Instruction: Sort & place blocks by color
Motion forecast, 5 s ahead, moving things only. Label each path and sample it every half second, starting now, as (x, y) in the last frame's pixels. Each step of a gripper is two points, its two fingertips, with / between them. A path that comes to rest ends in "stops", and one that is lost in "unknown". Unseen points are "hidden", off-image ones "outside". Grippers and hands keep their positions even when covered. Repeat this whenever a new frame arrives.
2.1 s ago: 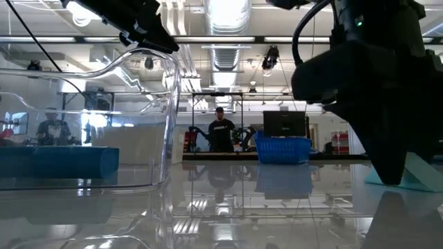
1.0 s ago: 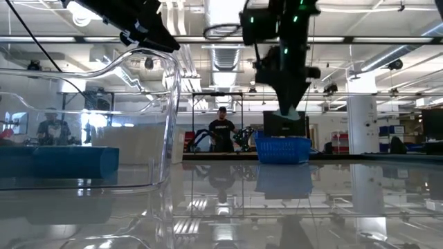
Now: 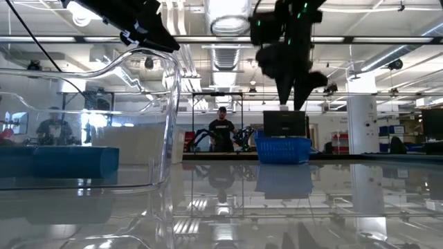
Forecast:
long flat red block: hidden hidden hidden hidden hidden hidden hidden (323, 124) (284, 90) (219, 34) (186, 48)
robot's left gripper: (170, 50)/(176, 48) (170, 52)/(175, 50) (170, 52)/(175, 50) (171, 50)/(176, 48) (171, 50)/(176, 48) (171, 49)/(177, 47) (171, 49)/(177, 47) (171, 46)/(176, 44) (180, 36)/(180, 31) (199, 28)/(199, 19) (212, 32)/(214, 25)
robot's right gripper: (279, 105)/(290, 110) (387, 57)/(409, 68) outside outside outside outside/(438, 137) outside/(439, 167) (392, 152)/(379, 148) (225, 64)/(225, 64) outside/(207, 3) outside

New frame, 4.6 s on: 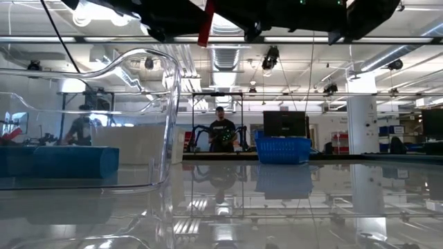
long flat red block: (206, 22) (180, 54) (155, 87) (129, 119) hidden hidden hidden hidden hidden hidden hidden
robot's left gripper: (204, 29)/(203, 20) (212, 32)/(214, 28) (166, 89)/(169, 89) (126, 120)/(131, 121) (131, 109)/(140, 110) (172, 56)/(177, 48) (173, 46)/(177, 37) stops
robot's right gripper: outside/(206, 1) outside (218, 21)/(224, 34) (226, 30)/(233, 40) (227, 36)/(233, 46) (231, 17)/(232, 37) (253, 18)/(253, 38) (378, 89)/(380, 97) outside outside outside

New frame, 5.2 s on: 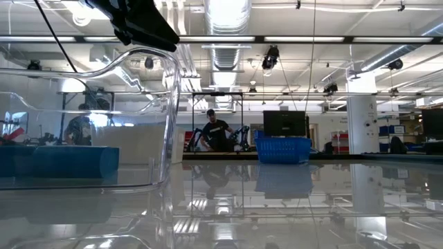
blue block: hidden hidden (306, 70) (170, 29) (123, 76) (114, 130) (109, 162) stops
robot's left gripper: (173, 47)/(176, 40) (173, 47)/(176, 40) (173, 40)/(176, 33) (163, 18)/(165, 8) (158, 8)/outside (158, 8)/outside (158, 8)/outside (159, 8)/outside (158, 10)/outside stops
robot's right gripper: outside outside (297, 63)/(297, 63) (178, 12)/(178, 12) (125, 60)/(125, 60) (118, 91)/(118, 91) (127, 58)/(130, 64) (295, 9)/(302, 27) outside outside outside

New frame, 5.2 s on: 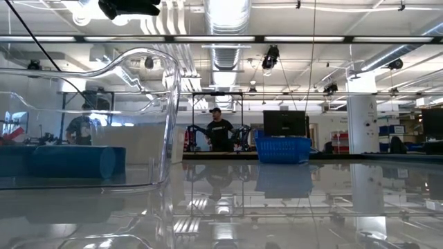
small red block: hidden hidden hidden hidden hidden (390, 109) (231, 98) (194, 109) (157, 119) hidden hidden
robot's left gripper: (157, 12)/(158, 3) (157, 11)/(159, 1) (157, 11)/(159, 2) (157, 11)/(159, 2) (157, 11)/(159, 2) (157, 11)/(159, 2) (156, 12)/(158, 4) (151, 10)/(155, 5) (150, 12)/(154, 7) (148, 15)/(153, 12) (129, 54)/(123, 52)
robot's right gripper: outside outside outside outside outside (389, 89)/(391, 90) (222, 80)/(223, 80) (186, 90)/(186, 90) (162, 108)/(164, 110) (161, 96)/(165, 101) (204, 66)/(204, 70)

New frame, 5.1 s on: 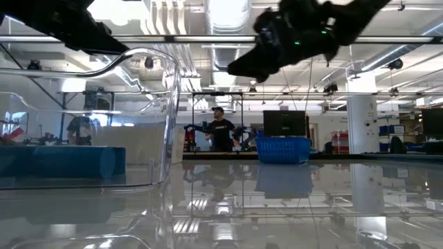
robot's left gripper: (129, 53)/(125, 51) (111, 43)/(110, 43) (103, 50)/(103, 50) (104, 66)/(104, 66) stops
robot's right gripper: (219, 65)/(218, 68) (275, 44)/(273, 47) (313, 48)/(312, 50) (332, 47)/(330, 48) (337, 46)/(336, 47) (334, 59)/(332, 61) stops

